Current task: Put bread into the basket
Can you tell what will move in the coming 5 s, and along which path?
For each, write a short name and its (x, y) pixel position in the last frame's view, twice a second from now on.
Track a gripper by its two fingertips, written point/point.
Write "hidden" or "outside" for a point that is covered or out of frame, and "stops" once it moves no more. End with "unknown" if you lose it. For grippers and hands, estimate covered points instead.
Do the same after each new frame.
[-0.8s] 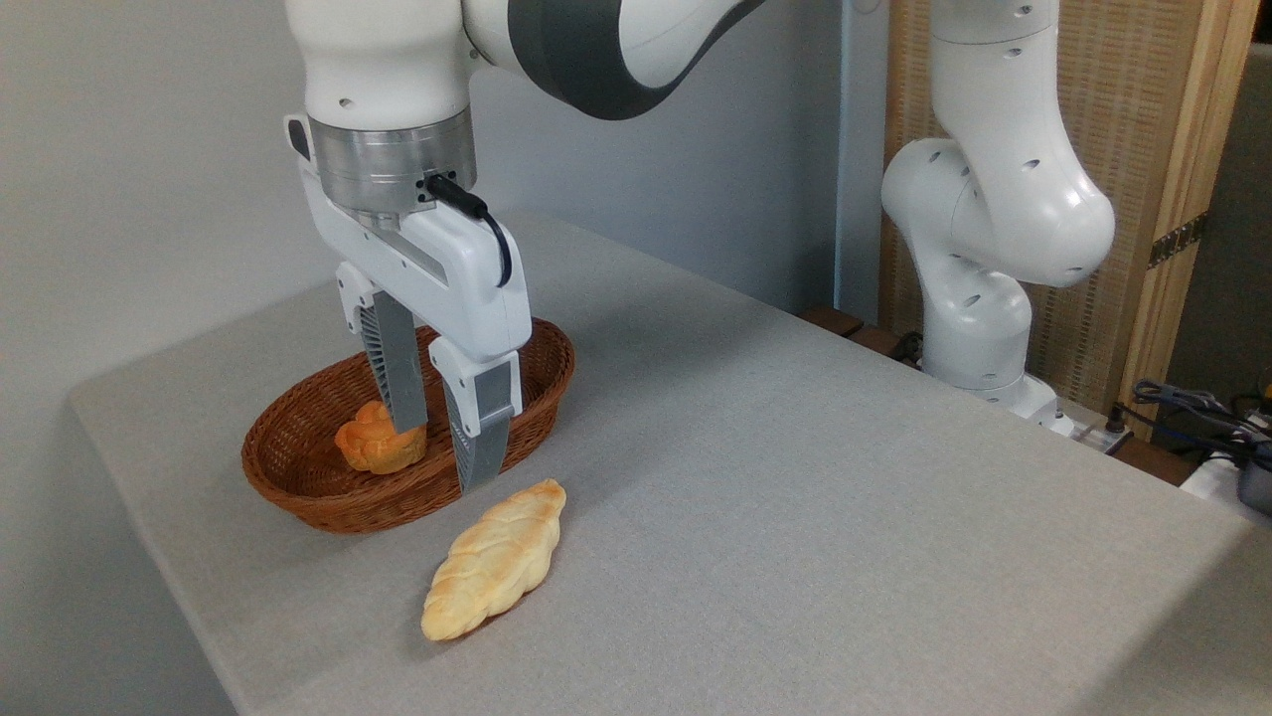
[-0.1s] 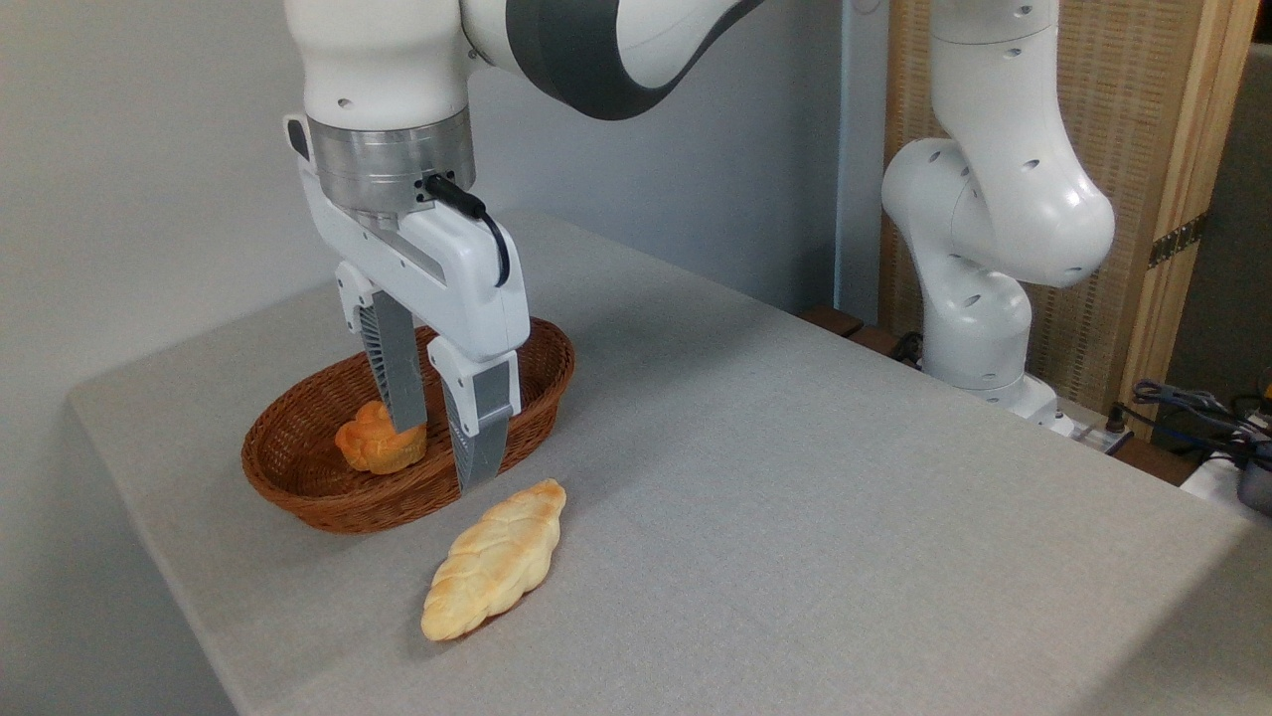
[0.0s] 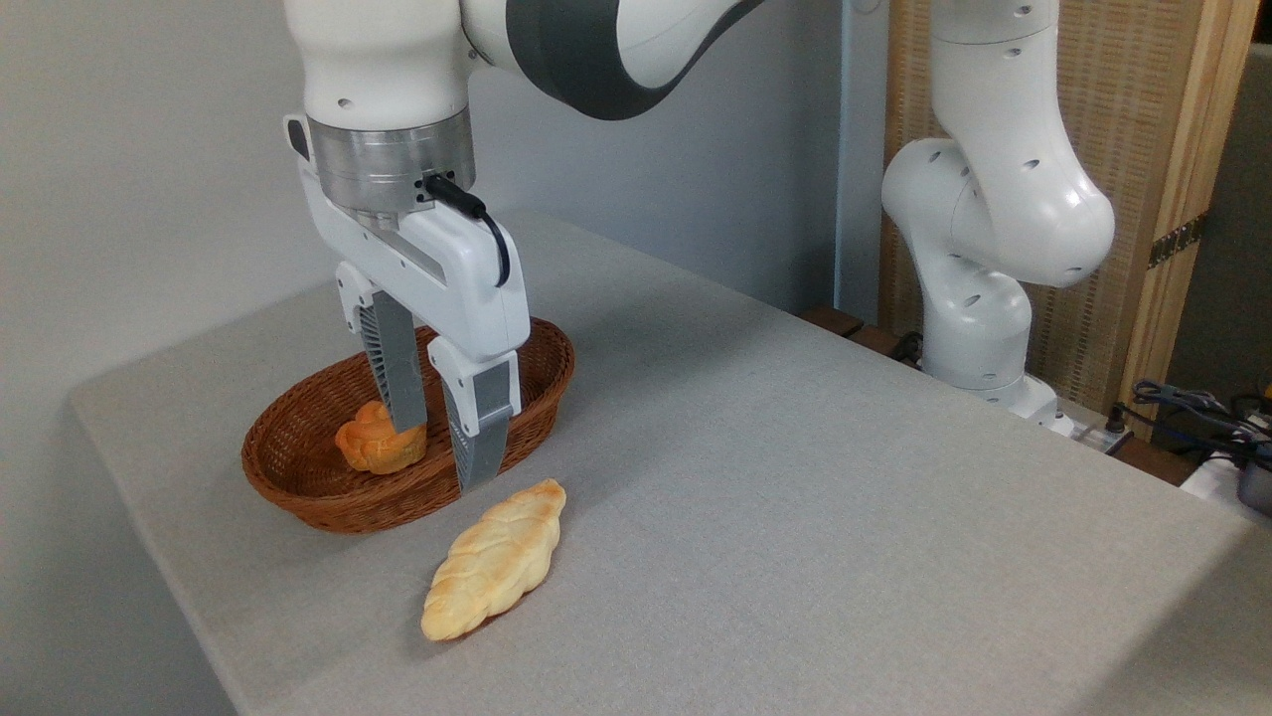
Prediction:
long braided bread: (495, 561) (495, 561) (495, 561) (495, 561) (495, 561) (488, 558) (471, 551) (454, 544) (454, 545) (459, 547) (433, 509)
robot gripper: (409, 426)/(479, 483) (409, 426)/(479, 483) (409, 427)/(479, 485) (399, 417)/(464, 476) (422, 457)/(485, 515) (450, 513)/(513, 569) (440, 531)/(503, 588) (431, 550)/(493, 607) (436, 564)/(482, 607) (441, 570)/(473, 600) (413, 526)/(442, 555)

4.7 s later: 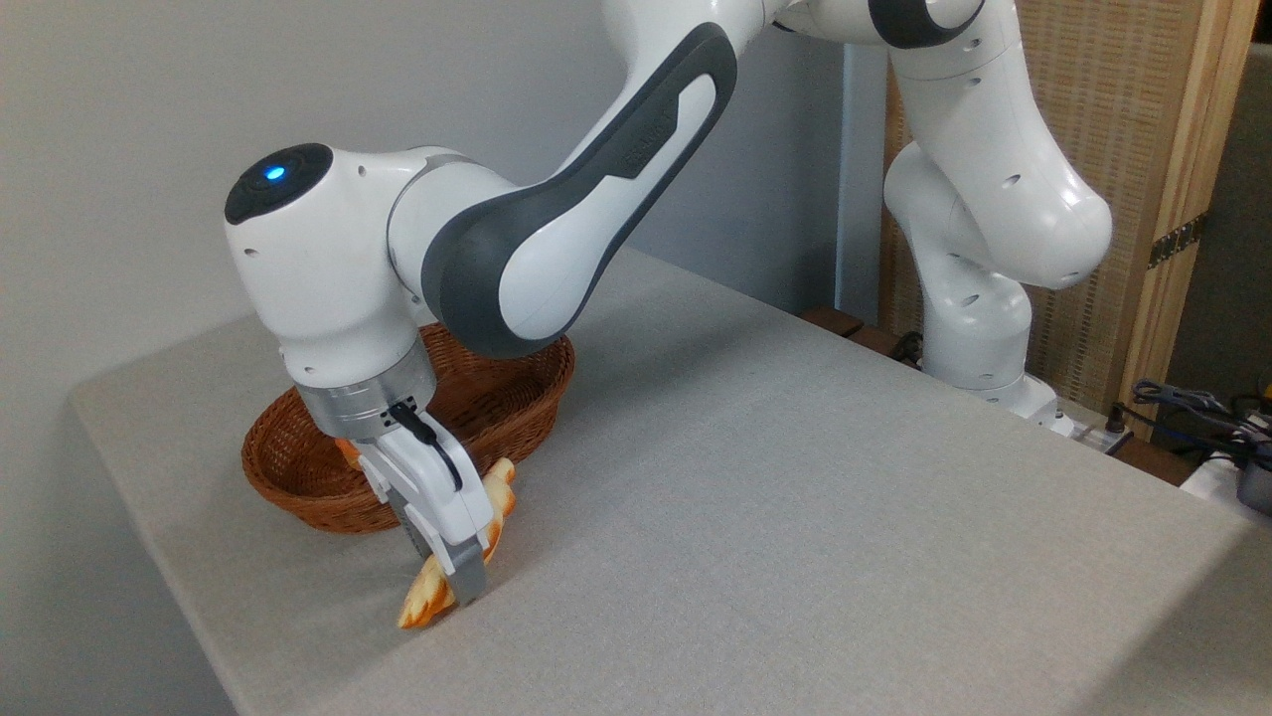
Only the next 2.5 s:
long braided bread: (459, 547) (416, 484) (374, 422) (366, 338) (380, 374) (380, 374)
robot gripper: (441, 571)/(471, 599) (394, 496)/(422, 525) (346, 422)/(374, 452) (334, 332)/(356, 358) (334, 324)/(368, 364) (338, 412)/(400, 461)

